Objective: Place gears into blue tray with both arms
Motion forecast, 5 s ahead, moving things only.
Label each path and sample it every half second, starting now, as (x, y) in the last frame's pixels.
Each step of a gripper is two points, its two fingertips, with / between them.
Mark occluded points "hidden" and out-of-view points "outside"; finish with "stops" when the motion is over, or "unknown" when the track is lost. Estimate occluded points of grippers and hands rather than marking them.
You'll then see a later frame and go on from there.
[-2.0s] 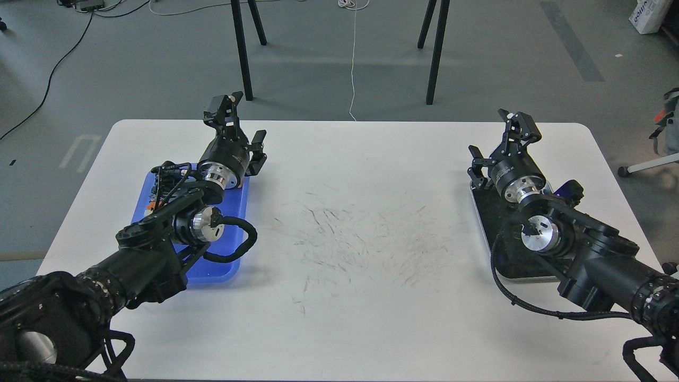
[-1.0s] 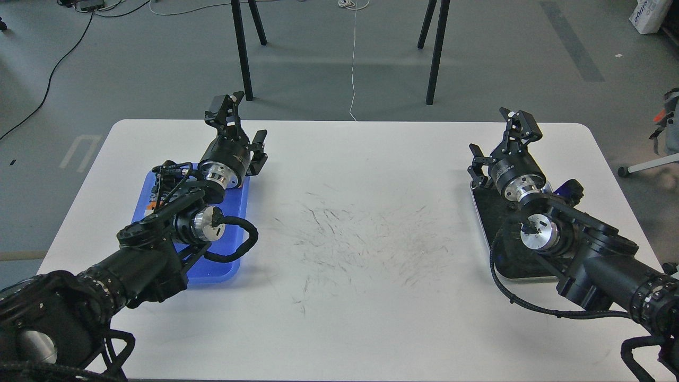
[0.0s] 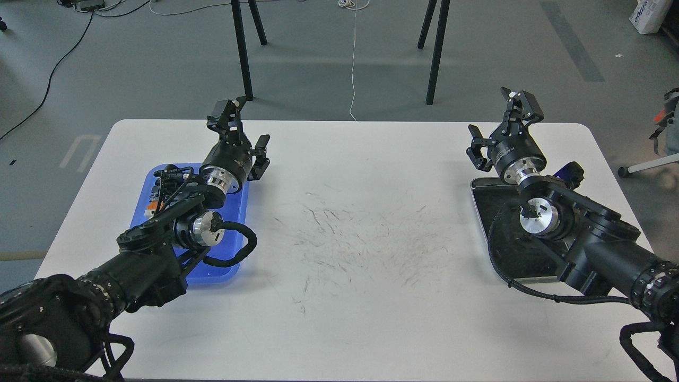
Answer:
robot's left gripper: (242, 100)/(263, 135) (254, 102)/(272, 138) (276, 102)/(288, 138) (280, 104)/(291, 140) (278, 104)/(290, 140) (287, 97)/(297, 133) (320, 91)/(324, 128) (310, 88)/(317, 126) (306, 88)/(314, 125) stops
robot's right gripper: (502, 91)/(472, 124) (502, 88)/(472, 122) (502, 85)/(472, 120) (502, 85)/(472, 119) (502, 88)/(472, 122) (503, 86)/(473, 120) (495, 95)/(477, 132) (506, 87)/(492, 125) (494, 103)/(511, 127) (500, 159)/(532, 163) (510, 186)/(542, 187)

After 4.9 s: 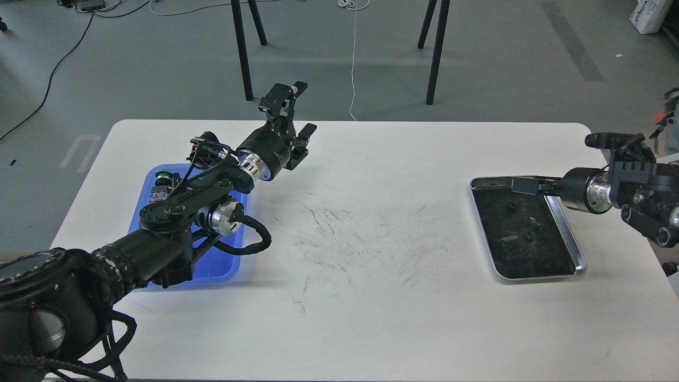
small black gear: (511, 206) (511, 206) hidden hidden (511, 206) (511, 206) (511, 206) (511, 206) (511, 206) (511, 206) (504, 176)
robot's right gripper: (509, 183)/(541, 184) (503, 194)/(534, 195) (497, 201)/(526, 201) (502, 202)/(527, 200) (512, 203)/(525, 202) (512, 193)/(518, 192) (507, 198)/(527, 195) (509, 198)/(527, 195) (508, 205)/(526, 201) (511, 207)/(517, 206) (510, 175)/(515, 174)

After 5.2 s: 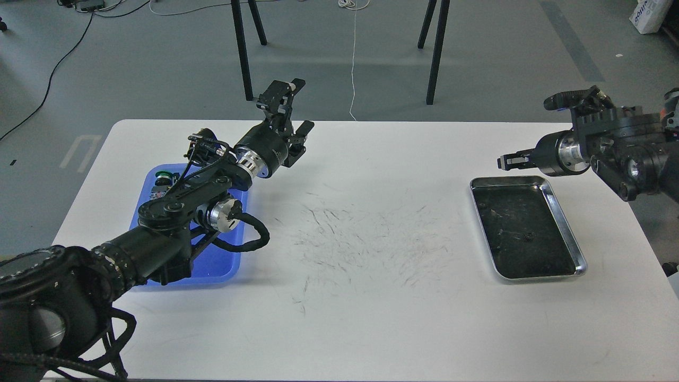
small black gear: (501, 163) (449, 167) (386, 174) (350, 186) (340, 207) (352, 215) (363, 215) (360, 225) (363, 227) stops
robot's right gripper: (503, 165)/(508, 164) (450, 168)/(455, 169) (387, 175)/(392, 176) (347, 189)/(352, 190) (343, 211)/(348, 212) (352, 216)/(358, 217) (363, 214)/(369, 215) (359, 230)/(365, 231) (357, 224)/(378, 229) (338, 188)/(362, 193) (371, 70)/(393, 94)

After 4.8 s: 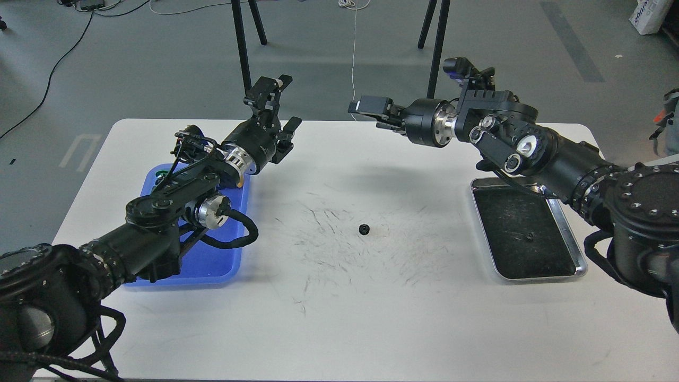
robot's left gripper: (287, 79)/(295, 117) (312, 87)/(310, 121) (381, 136)/(357, 149) (398, 198)/(369, 180) (390, 220)/(365, 193) (380, 230)/(359, 201) (384, 238)/(366, 211) (401, 230)/(381, 206) (402, 223)/(381, 200) (397, 228)/(376, 204) (375, 232)/(357, 207)
robot's right gripper: (346, 120)/(374, 133) (400, 2)/(408, 42) outside/(420, 12) outside outside outside outside outside/(412, 1) outside/(393, 45) (435, 30)/(426, 77) (441, 12)/(428, 61)

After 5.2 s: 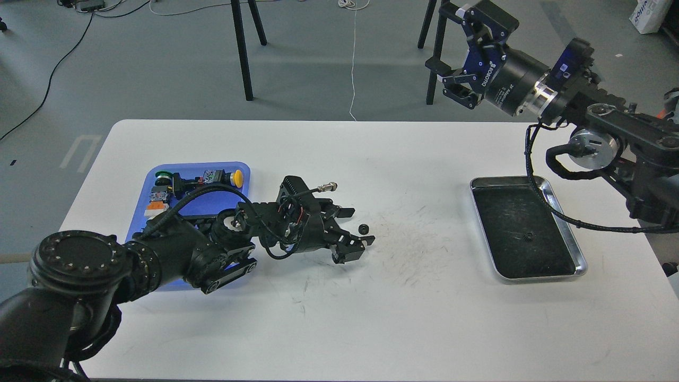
small black gear: (364, 229) (364, 229) (364, 229) (364, 229) (364, 229) (363, 227) (359, 224) (353, 225) (351, 225) (351, 224) (354, 219)
robot's left gripper: (371, 240)/(353, 215) (372, 240)/(355, 217) (371, 236)/(361, 221) (371, 235)/(363, 223) (369, 233)/(363, 225) (366, 233)/(360, 225) (363, 229)/(357, 221) (357, 227)/(352, 216) (360, 224)/(352, 209) (355, 228)/(352, 221) (355, 224)/(353, 219)
robot's right gripper: (441, 10)/(427, 60) (442, 10)/(428, 60) (442, 10)/(428, 60) (442, 11)/(429, 60) (442, 11)/(429, 60) (442, 10)/(429, 60) (443, 10)/(429, 60) (449, 9)/(435, 59) (456, 7)/(441, 57) stops

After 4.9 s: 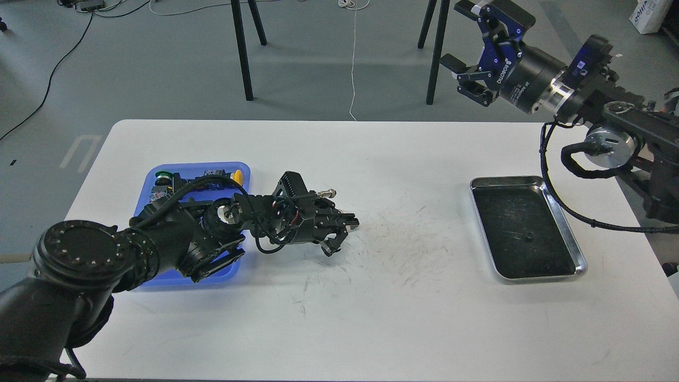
small black gear: (352, 223) (360, 206) (358, 200) (334, 195) (305, 185) (283, 183) (261, 182) (244, 187) (224, 191) (206, 196) (203, 203)
robot's left gripper: (354, 225)/(352, 221) (361, 208)/(359, 204) (367, 211)/(365, 205) (337, 201)/(334, 195) (307, 189)/(305, 183) (282, 186)/(279, 180) (260, 186)/(257, 180) (245, 196)/(243, 190) (220, 196)/(218, 189) (208, 199)/(206, 192) (204, 205)/(201, 197)
robot's right gripper: (457, 7)/(442, 57) (469, 11)/(454, 60) (467, 14)/(452, 63) (465, 22)/(451, 70) (460, 39)/(447, 85) (459, 80)/(443, 123) (461, 94)/(444, 136) (466, 93)/(448, 135) stops

